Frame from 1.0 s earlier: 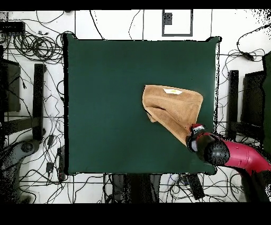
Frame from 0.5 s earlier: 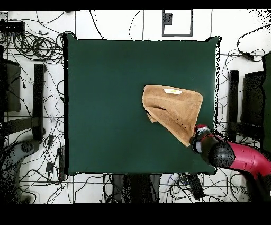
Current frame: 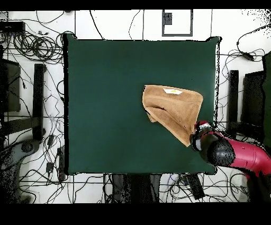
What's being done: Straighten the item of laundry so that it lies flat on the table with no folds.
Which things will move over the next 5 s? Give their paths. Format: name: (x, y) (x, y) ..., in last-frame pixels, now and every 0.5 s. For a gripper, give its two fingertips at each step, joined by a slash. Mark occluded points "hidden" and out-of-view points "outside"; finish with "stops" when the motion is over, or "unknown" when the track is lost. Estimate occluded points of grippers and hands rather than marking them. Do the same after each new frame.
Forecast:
robot gripper: (191, 133)/(197, 135) (182, 130)/(188, 131) (175, 128)/(181, 128) (171, 128)/(177, 128) (168, 127)/(174, 127) (165, 125)/(172, 124) (162, 121)/(168, 120) (156, 117)/(163, 116) (151, 115)/(158, 113) (153, 114)/(159, 113) (156, 117)/(162, 116)

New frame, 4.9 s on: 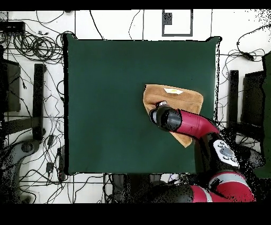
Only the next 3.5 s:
robot gripper: (155, 115)/(161, 114) (158, 124)/(165, 123) (153, 127)/(159, 126) (150, 126)/(156, 126) (159, 125)/(165, 126) stops

